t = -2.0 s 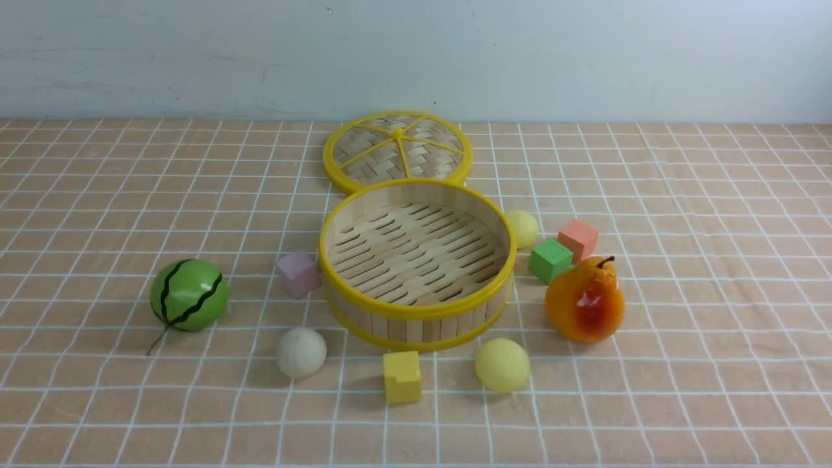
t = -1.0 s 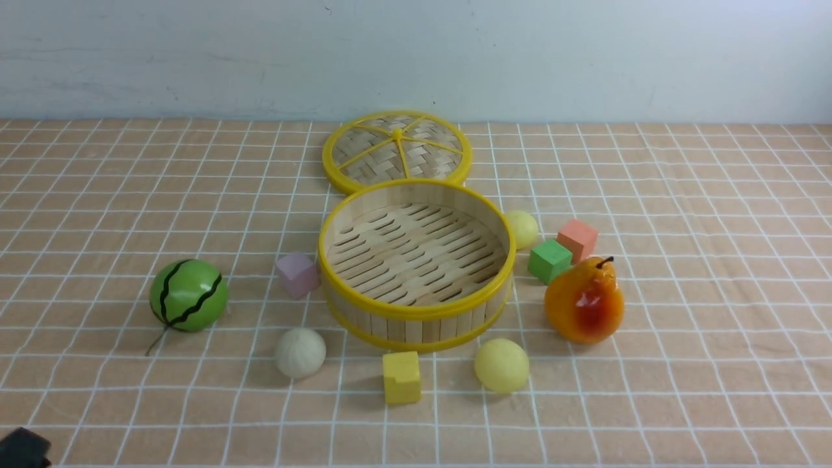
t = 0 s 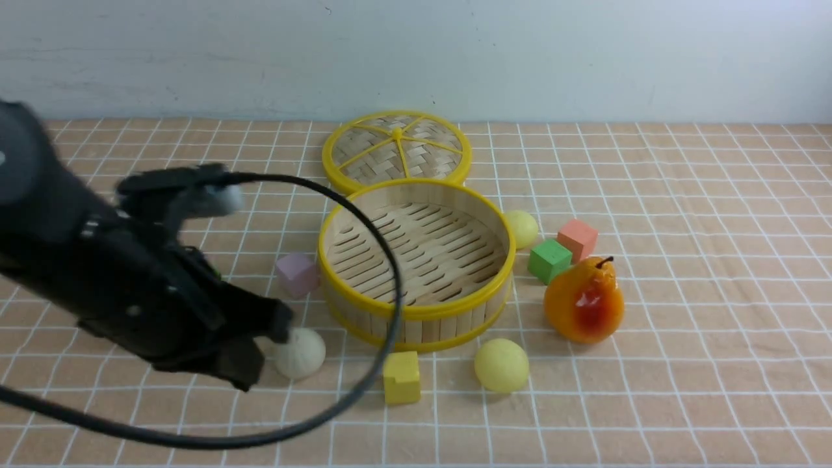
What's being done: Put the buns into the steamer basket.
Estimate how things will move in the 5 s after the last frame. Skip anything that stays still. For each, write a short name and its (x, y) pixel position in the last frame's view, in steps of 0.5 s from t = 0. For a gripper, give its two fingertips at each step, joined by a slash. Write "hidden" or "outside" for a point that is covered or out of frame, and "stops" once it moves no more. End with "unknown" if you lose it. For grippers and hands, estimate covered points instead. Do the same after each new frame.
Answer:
white bun: (300, 352) (300, 352) (300, 352) (300, 345) (300, 325) (348, 266) (362, 254) stops
robot's left gripper: (257, 364)/(257, 364) (304, 331)/(324, 333) (296, 320)/(329, 323) (300, 335)/(328, 338) (299, 335)/(300, 335) (371, 222)/(371, 222) (356, 229)/(397, 232) (324, 121)/(326, 121) (216, 377)/(216, 377) (173, 359)/(173, 359) (161, 379)/(161, 379)
robot's right gripper: outside outside outside outside outside outside outside outside outside (762, 416)/(764, 416) (511, 362)/(518, 359)

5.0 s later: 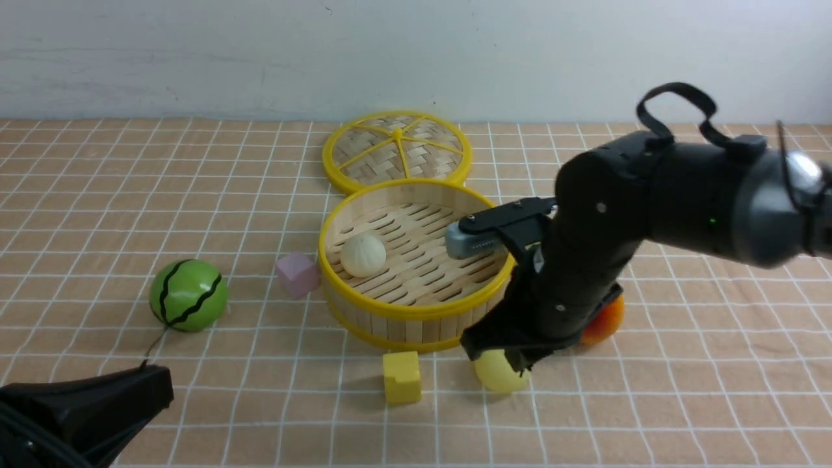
yellow bun: (502, 365) (502, 365) (500, 368) (500, 366) (507, 360) (516, 354) (474, 310) (448, 283) stops
robot's left gripper: (161, 379)/(161, 379) (162, 379)/(162, 379) (161, 378)/(161, 378) (161, 377)/(161, 377) (161, 377)/(161, 377) (161, 377)/(161, 377) (158, 371)/(159, 371) (158, 371)/(159, 371) (158, 371)/(159, 371) (169, 401)/(171, 402) (175, 420)/(177, 421)
robot's right gripper: (511, 362)/(518, 359) (488, 344)/(512, 335) (484, 353)/(509, 346) (487, 338)/(513, 331) (485, 361)/(508, 355) (509, 343)/(510, 343) (453, 248)/(455, 247) (431, 250)/(468, 238) (553, 219)/(582, 214) (514, 213)/(539, 211) (509, 217)/(529, 215)

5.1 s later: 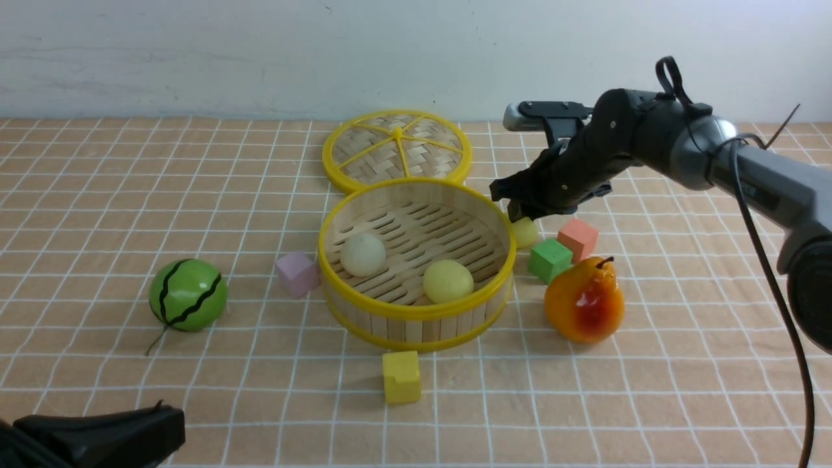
yellow bun: (520, 230) (547, 202) (455, 212) (426, 230) stops
robot's left gripper: (175, 420)/(178, 422) (176, 427)/(180, 428) (176, 430)/(181, 431) (175, 429)/(182, 432) (175, 430)/(183, 433) (175, 432)/(184, 435) (175, 432)/(184, 436) (174, 433)/(186, 438) (173, 434)/(187, 440) (172, 432)/(186, 438) (10, 464)/(10, 464)
robot's right gripper: (510, 215)/(528, 214) (544, 185)/(545, 185) (446, 181)/(449, 180) (410, 213)/(446, 206) (574, 188)/(575, 188) (609, 253)/(610, 253) (811, 296)/(812, 296) outside stops

